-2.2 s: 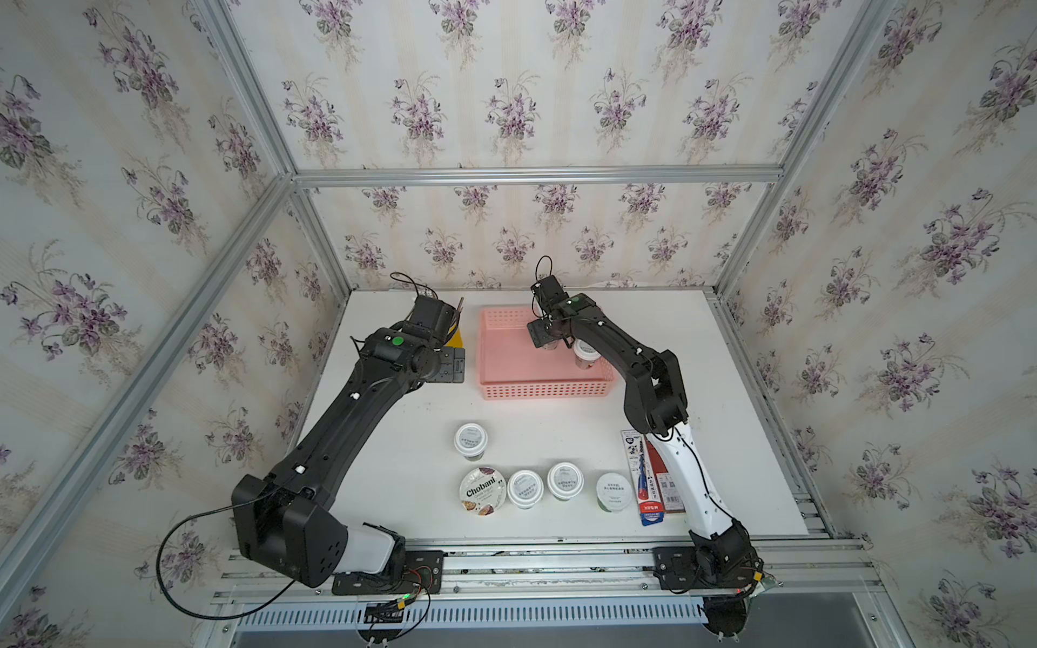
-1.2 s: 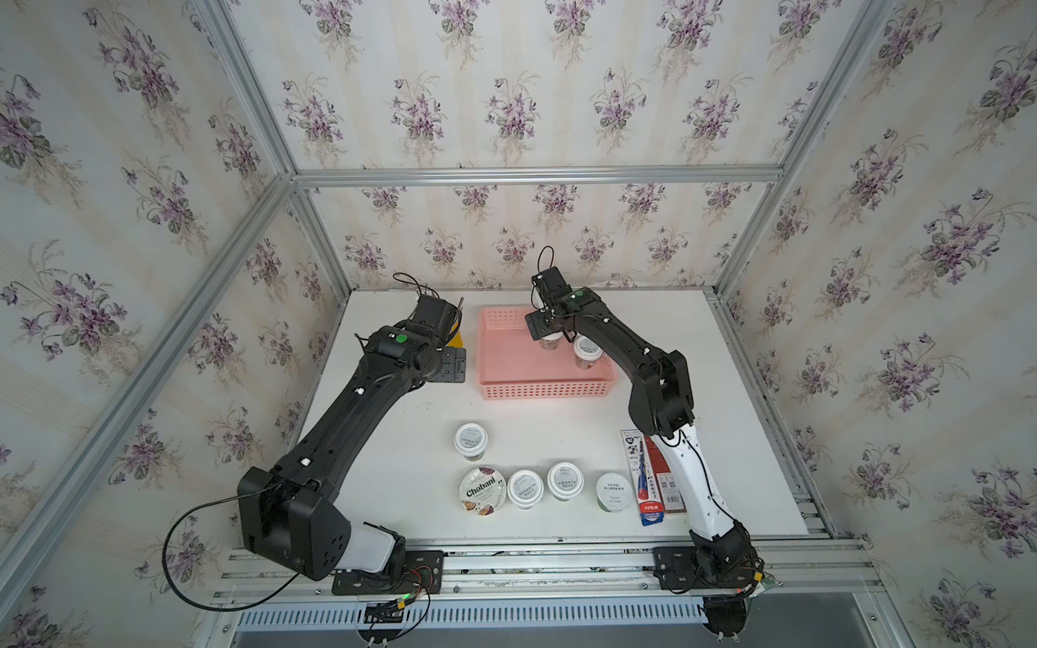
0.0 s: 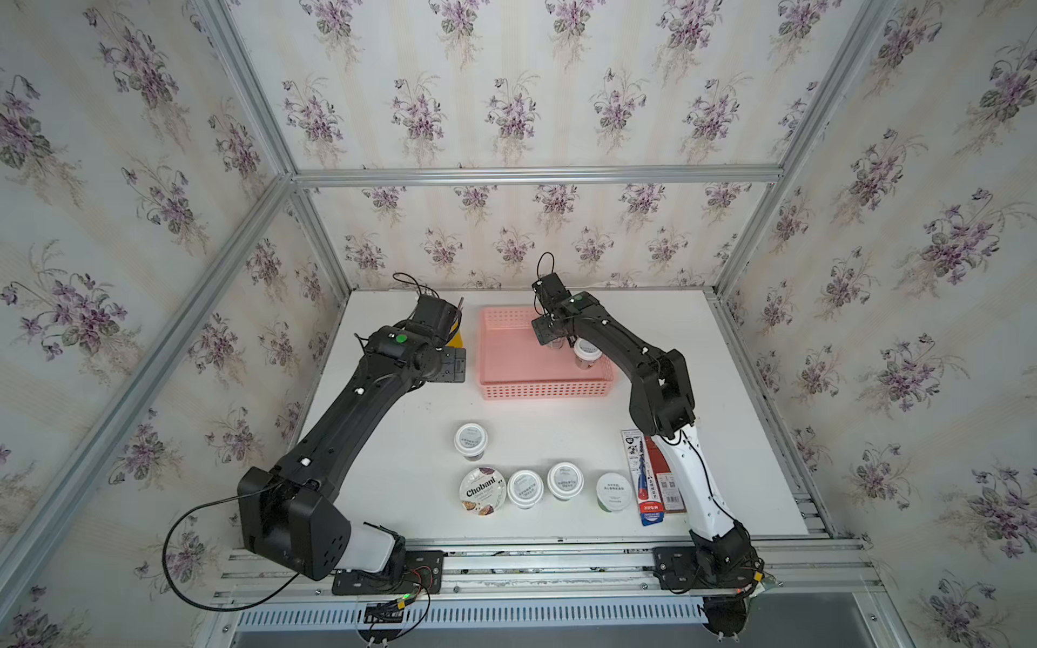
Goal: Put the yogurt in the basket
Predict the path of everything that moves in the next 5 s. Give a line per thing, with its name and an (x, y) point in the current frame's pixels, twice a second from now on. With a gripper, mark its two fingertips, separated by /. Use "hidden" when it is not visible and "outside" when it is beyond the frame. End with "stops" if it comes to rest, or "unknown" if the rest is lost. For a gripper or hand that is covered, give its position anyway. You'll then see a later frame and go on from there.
robot's left gripper: (411, 367)/(455, 366) (411, 367)/(455, 366) (410, 366)/(454, 366) (408, 366)/(453, 365) (408, 365)/(452, 365) (407, 364)/(452, 364) (395, 373)/(440, 371) (385, 395)/(429, 385) stops
robot's right gripper: (543, 332)/(568, 322) (541, 330)/(569, 319) (540, 327)/(567, 316) (544, 329)/(569, 319) (546, 330)/(572, 319) (539, 323)/(566, 313) (524, 378)/(552, 364) (481, 445)/(507, 420) (454, 450)/(484, 422) (460, 447)/(485, 425) (462, 445)/(489, 420)

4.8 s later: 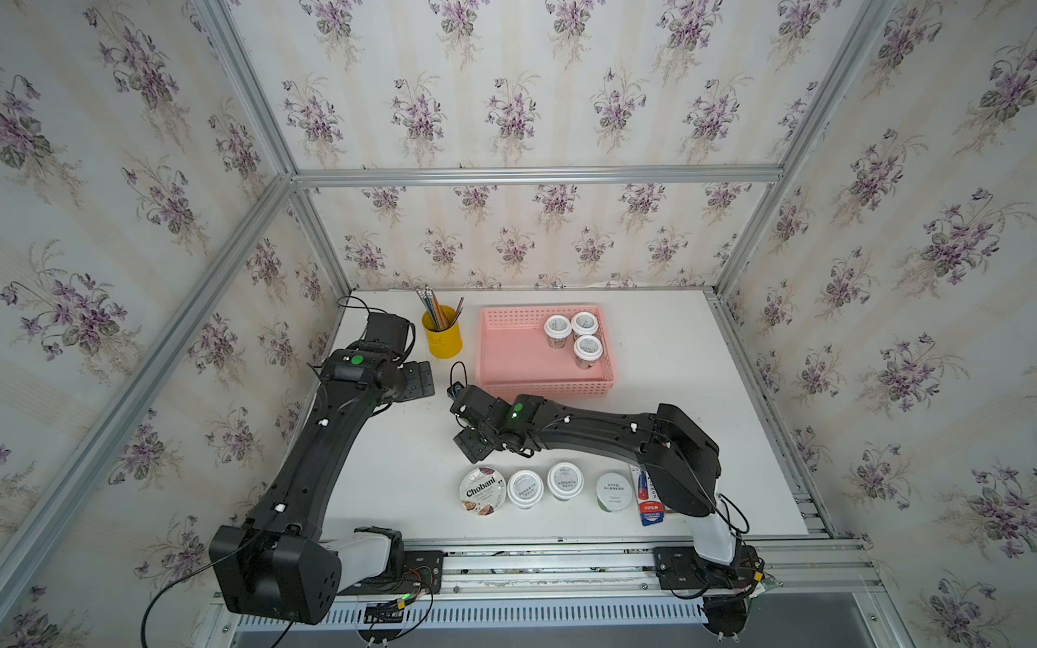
robot's left gripper: (380, 394)/(424, 383) (376, 393)/(422, 382) (376, 395)/(421, 384) (377, 395)/(422, 384) (377, 394)/(422, 383) (377, 394)/(422, 383) (376, 392)/(421, 380) (382, 390)/(426, 379) (418, 366)/(461, 361) (427, 366)/(469, 362) (429, 366)/(470, 362)
robot's right gripper: (463, 444)/(488, 422) (457, 445)/(487, 419) (456, 447)/(488, 420) (459, 446)/(487, 421) (461, 444)/(487, 421) (462, 442)/(488, 420) (462, 433)/(488, 410) (481, 402)/(509, 382) (506, 356)/(535, 342) (523, 349)/(550, 339) (529, 355)/(555, 345)

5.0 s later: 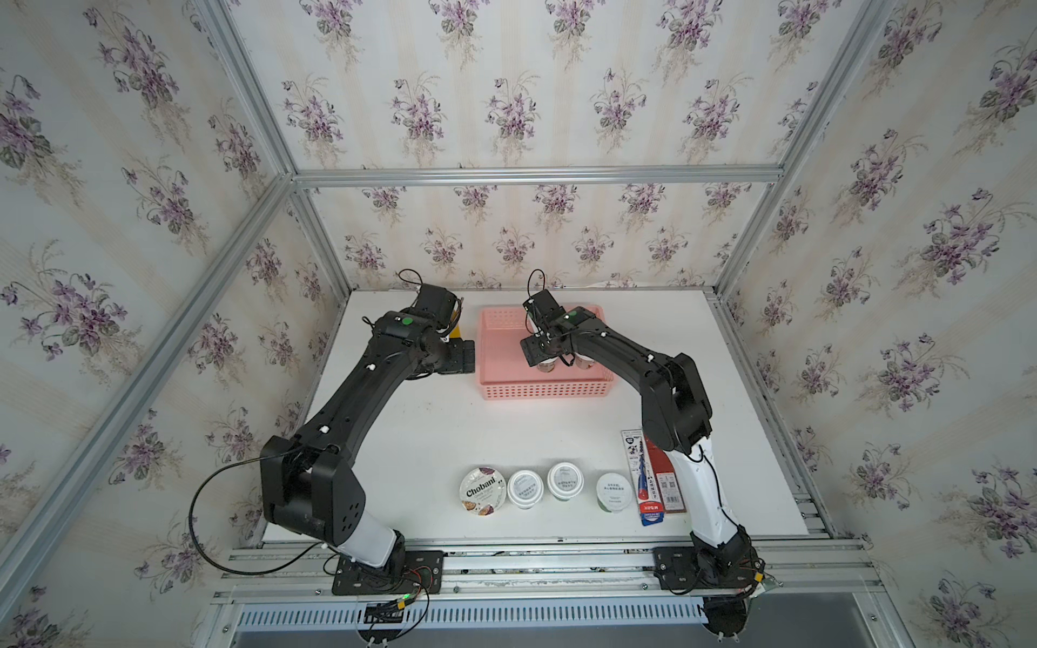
robot's right gripper: (529, 355)/(555, 345) (530, 358)/(559, 347) (532, 353)/(562, 342) (536, 356)/(562, 346) (540, 357)/(564, 347) (546, 354)/(570, 345) (549, 353)/(573, 343) (545, 350)/(573, 340) (543, 342)/(572, 331) (582, 407)/(615, 397) (607, 475)/(647, 466)

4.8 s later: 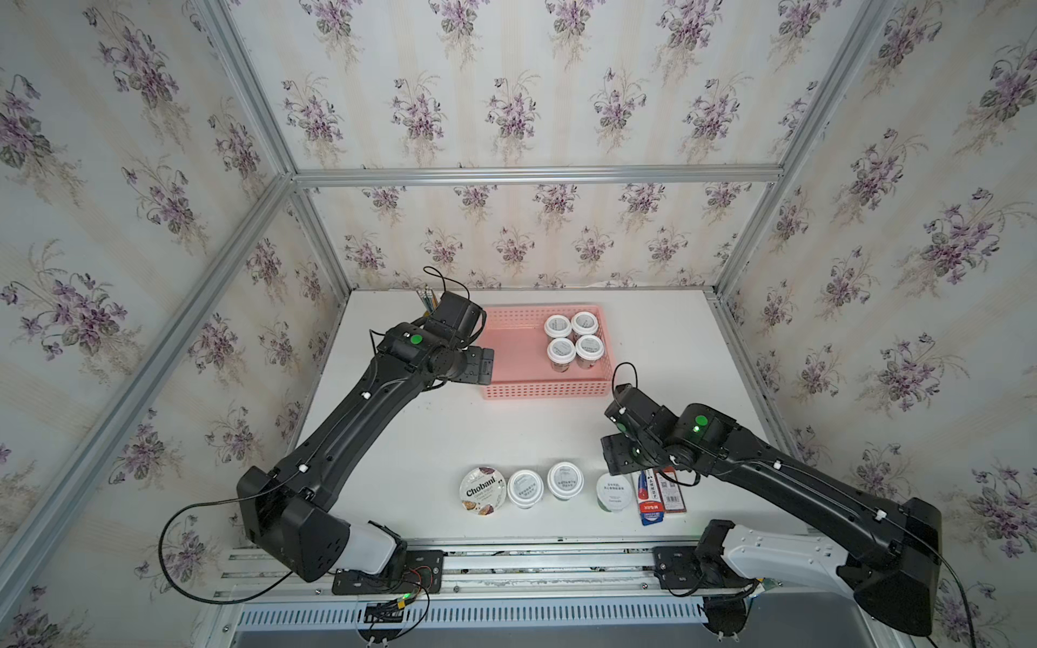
white and green yogurt cup: (614, 491) hidden hidden hidden hidden hidden hidden hidden (593, 442) stops
robot's right gripper: (606, 456)/(642, 448) (603, 494)/(643, 483) (597, 501)/(639, 489) (601, 500)/(638, 489) (599, 495)/(633, 484) (601, 493)/(633, 483) (594, 474)/(626, 465) (582, 447)/(613, 438) stops

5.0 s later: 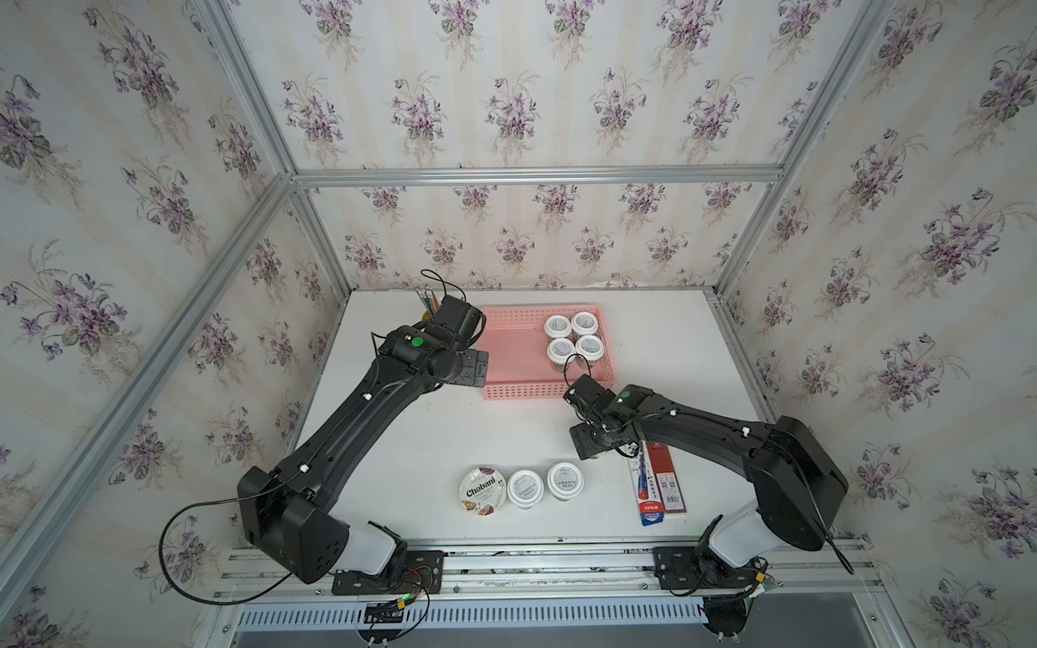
white and green yogurt cup: (593, 442) (593, 442) hidden hidden (580, 360) (584, 366) (587, 368) stops
robot's right gripper: (581, 446)/(611, 435) (582, 445)/(611, 434) (575, 420)/(604, 408) (567, 364)/(596, 355) (566, 361)/(593, 351) (571, 371)/(598, 362) (573, 373)/(600, 364) (572, 374)/(599, 365) (571, 373)/(598, 364) (581, 374)/(608, 366) (579, 375)/(608, 366)

